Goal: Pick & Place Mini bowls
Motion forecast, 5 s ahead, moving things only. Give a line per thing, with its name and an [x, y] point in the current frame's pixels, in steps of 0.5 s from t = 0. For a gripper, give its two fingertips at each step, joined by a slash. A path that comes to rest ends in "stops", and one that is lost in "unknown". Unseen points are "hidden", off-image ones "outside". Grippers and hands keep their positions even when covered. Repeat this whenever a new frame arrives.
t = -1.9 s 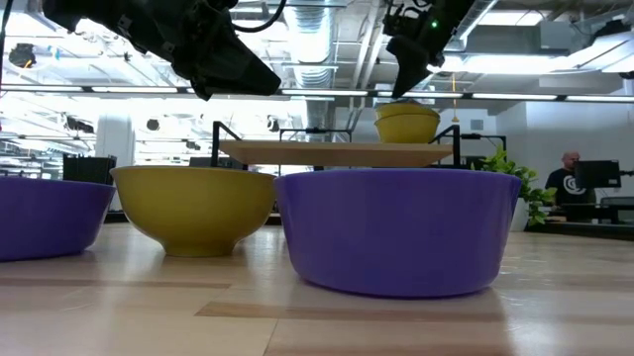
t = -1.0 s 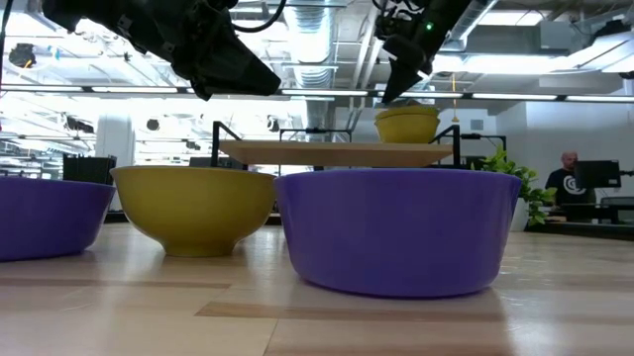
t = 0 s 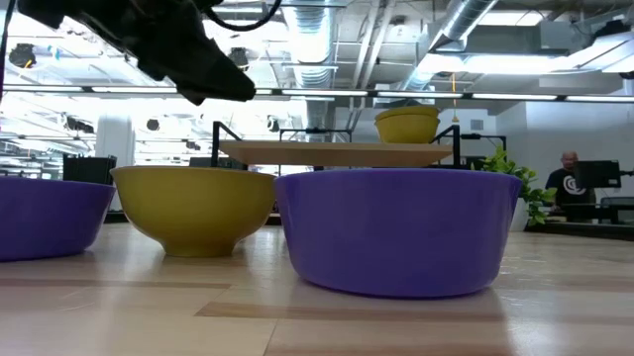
yellow mini bowl: hidden hidden hidden hidden hidden hidden hidden hidden [220, 182] [237, 153] [260, 104]
robot's left gripper: [258, 94]/[255, 87] [210, 142]/[206, 139] [198, 116]/[194, 115] [183, 169]/[176, 169] [179, 178]/[167, 180] [174, 201]/[163, 205] [178, 203]/[168, 208] [180, 201]/[179, 202] [199, 183]/[198, 184] [228, 144]/[227, 144] [243, 108]/[241, 108]

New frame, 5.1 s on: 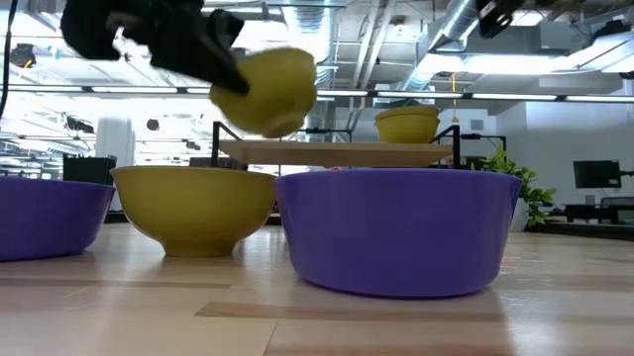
yellow mini bowl: [265, 93] [333, 126] [371, 118] [369, 87] [365, 62] [365, 66] [365, 66] [369, 61] [375, 54] [374, 45] [383, 48]
robot's left gripper: [256, 85]/[254, 85] [324, 125]/[323, 125] [368, 115]/[367, 116] [355, 75]/[354, 75] [339, 54]/[337, 54] [340, 53]/[338, 52] [342, 52]/[340, 52] [337, 31]/[334, 30] [348, 13]/[343, 11] [363, 10]/[349, 3] outside
robot's right gripper: outside [402, 4]/[402, 4] [386, 49]/[386, 49] [417, 14]/[417, 14] [429, 39]/[421, 42] [438, 26]/[418, 31] [443, 20]/[422, 25] [436, 50]/[415, 52] [431, 34]/[425, 34] [426, 8]/[425, 9] [428, 34]/[428, 34]

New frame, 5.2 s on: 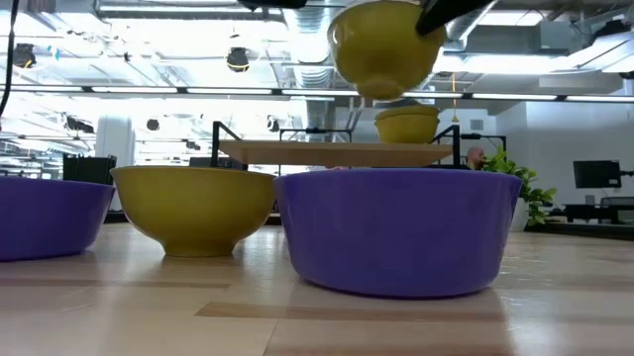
yellow mini bowl: [386, 49] [384, 49] [395, 70] [407, 91] [407, 99] [408, 102] [407, 110] stops
robot's left gripper: [309, 4]/outside [300, 46]/[296, 34] [293, 66]/[288, 55] [294, 63]/[290, 52] [295, 61]/[291, 50] [296, 60]/[292, 49] [296, 59]/[292, 49] [294, 56]/[289, 45] stops
robot's right gripper: [416, 33]/[416, 33] [389, 33]/[389, 33] [399, 69]/[399, 69] [403, 83]/[403, 83] [406, 93]/[406, 93] [404, 95]/[404, 95] [401, 97]/[401, 97] [399, 106]/[400, 106] [400, 105]/[401, 104] [410, 80]/[411, 79] [417, 38]/[417, 41]

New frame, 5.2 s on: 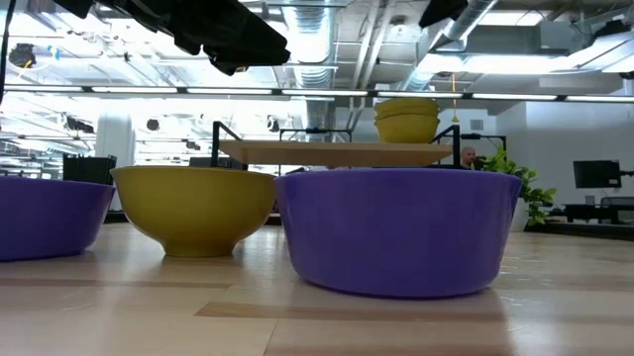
yellow mini bowl: [194, 209] [194, 209] [194, 209] [194, 209] [184, 207] [200, 194] [232, 174] [281, 136] [310, 112] stops
purple plastic bowl: [48, 218] [48, 218] [48, 218] [48, 218] [39, 218] [33, 217] [28, 217] stops
robot's left gripper: [294, 56]/[288, 44] [269, 100]/[262, 93] [241, 147]/[238, 139] [216, 181]/[212, 176] [212, 195]/[210, 191] [221, 183]/[219, 183] [250, 144]/[250, 144] [284, 101]/[284, 100] [298, 96]/[298, 96] stops
robot's right gripper: [424, 22]/[422, 26] [436, 12]/[431, 19] [447, 7]/[443, 15] [449, 4]/[444, 12] [449, 2]/[444, 11] [448, 3]/[444, 11] [448, 4]/[444, 11] [454, 17]/[448, 22] [429, 67]/[423, 66] [394, 48]/[387, 43] [372, 60]/[363, 53]

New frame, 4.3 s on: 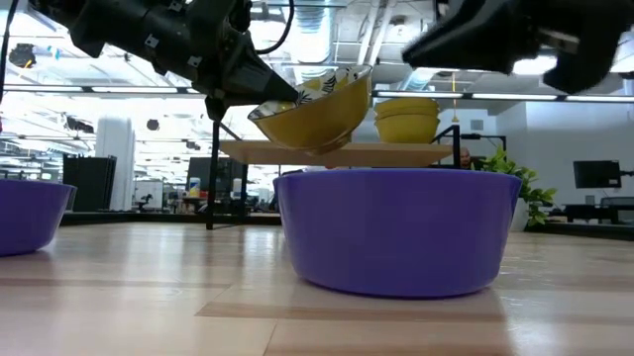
yellow mini bowl: [313, 111] [313, 112] [312, 114] [312, 116] [310, 118] [316, 113] [349, 112] [395, 103] [398, 30] [397, 62] [404, 79]
robot's left gripper: [298, 95]/[298, 95] [298, 96]/[299, 95] [298, 96]/[298, 95] [298, 96]/[299, 95] [302, 86]/[303, 85] [301, 87]/[302, 85] [301, 85]/[302, 77] stops
robot's right gripper: [410, 63]/[404, 59] [385, 64]/[376, 57] [375, 95]/[364, 88] [364, 99]/[354, 92] [359, 104]/[358, 104] [368, 102]/[367, 102] [401, 90]/[401, 90] [448, 84]/[448, 84] [425, 0]/[425, 0] [403, 53]/[403, 53] [404, 79]/[404, 79]

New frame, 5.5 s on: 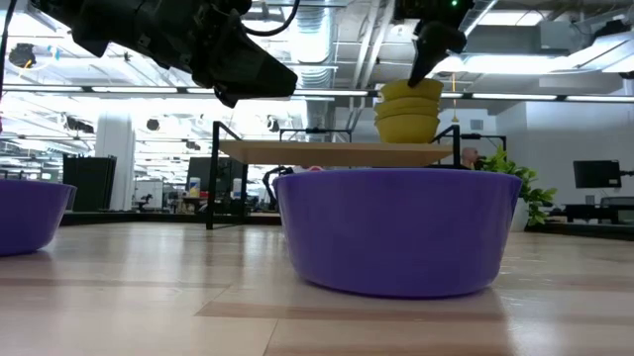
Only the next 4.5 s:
robot's left gripper: [298, 87]/[298, 79] [298, 87]/[298, 79] [298, 87]/[298, 79] [298, 87]/[298, 79] [295, 95]/[294, 87] [290, 105]/[288, 99] [271, 135]/[268, 129] [294, 138]/[283, 129] [314, 186]/[301, 194] [328, 178]/[316, 187]
robot's right gripper: [411, 86]/[411, 86] [410, 85]/[410, 85] [409, 86]/[409, 84] [408, 85]/[409, 83] [410, 72]/[409, 70] [453, 27]/[449, 33] [446, 7]/[436, 24] [442, 40]/[430, 55] [449, 58]/[437, 72] [449, 58]/[436, 72]

